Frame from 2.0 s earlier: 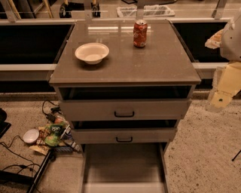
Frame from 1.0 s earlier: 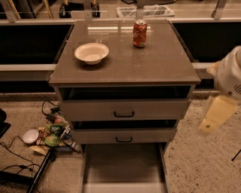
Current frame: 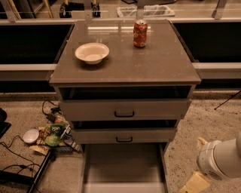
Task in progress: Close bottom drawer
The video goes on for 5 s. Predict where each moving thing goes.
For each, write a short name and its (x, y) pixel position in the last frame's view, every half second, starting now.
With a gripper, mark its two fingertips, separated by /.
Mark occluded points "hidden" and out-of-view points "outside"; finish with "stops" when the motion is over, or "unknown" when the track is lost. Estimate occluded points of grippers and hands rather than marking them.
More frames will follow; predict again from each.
robot gripper with yellow fingers: (180, 191)/(198, 139) (174, 191)/(191, 148) (162, 191)/(175, 174) outside outside outside outside outside outside outside outside

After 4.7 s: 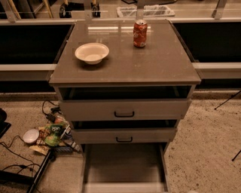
grey drawer with black handle: (124, 168) (124, 165) (124, 162) (124, 159) (124, 156) (124, 155) (124, 153) stops
robot gripper with yellow fingers: outside (143, 191)/(144, 191) (142, 189)/(143, 185) (141, 182)/(142, 177) (140, 177)/(141, 171) (138, 172)/(139, 165) (136, 165)/(137, 159) (136, 163)/(137, 157) (136, 158)/(136, 154) stops

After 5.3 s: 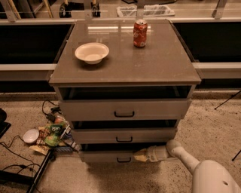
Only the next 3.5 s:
robot gripper with yellow fingers: (134, 157)/(134, 153) (132, 164)/(135, 152) (132, 165)/(135, 153) (133, 163)/(136, 154) (134, 161)/(136, 155) (152, 168)/(154, 163) (165, 189)/(166, 184) (169, 190)/(171, 185)

